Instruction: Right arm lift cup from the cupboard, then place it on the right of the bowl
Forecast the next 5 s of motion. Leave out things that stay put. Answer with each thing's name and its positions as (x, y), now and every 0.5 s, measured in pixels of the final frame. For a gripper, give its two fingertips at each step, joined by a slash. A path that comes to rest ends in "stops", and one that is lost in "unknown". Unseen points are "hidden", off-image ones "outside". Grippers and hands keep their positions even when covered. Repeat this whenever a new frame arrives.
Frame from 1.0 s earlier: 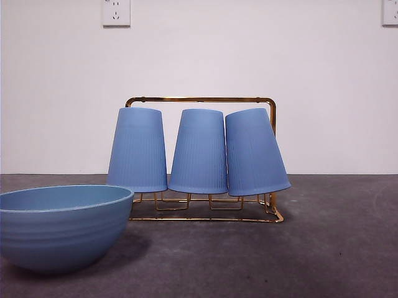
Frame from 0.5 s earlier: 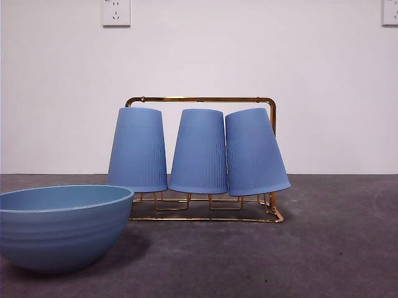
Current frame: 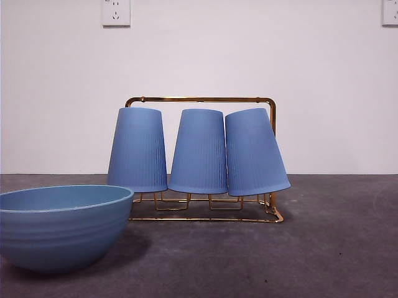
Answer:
blue ribbed cup: (255, 153) (255, 153) (255, 153) (255, 153) (255, 153) (255, 153) (256, 150) (257, 145) (258, 110) (258, 46) (267, 32)
right gripper: outside outside outside (279, 0)/(319, 16) (254, 27)/(299, 53) (237, 101)/(276, 107) (228, 124)/(268, 121) (232, 123)/(267, 116) (234, 90)/(269, 82) outside outside

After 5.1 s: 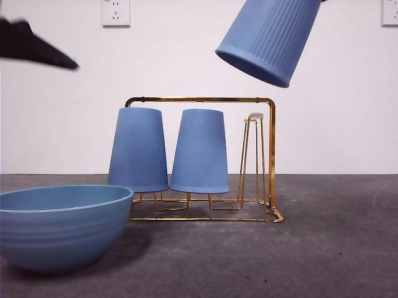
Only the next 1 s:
blue ribbed cup: (271, 34) (252, 54) (204, 87)
right gripper: outside (266, 7)/(286, 54) (220, 36)/(242, 96)
left gripper: (79, 68)/(99, 0) (128, 103)/(153, 18) (147, 103)/(175, 26)

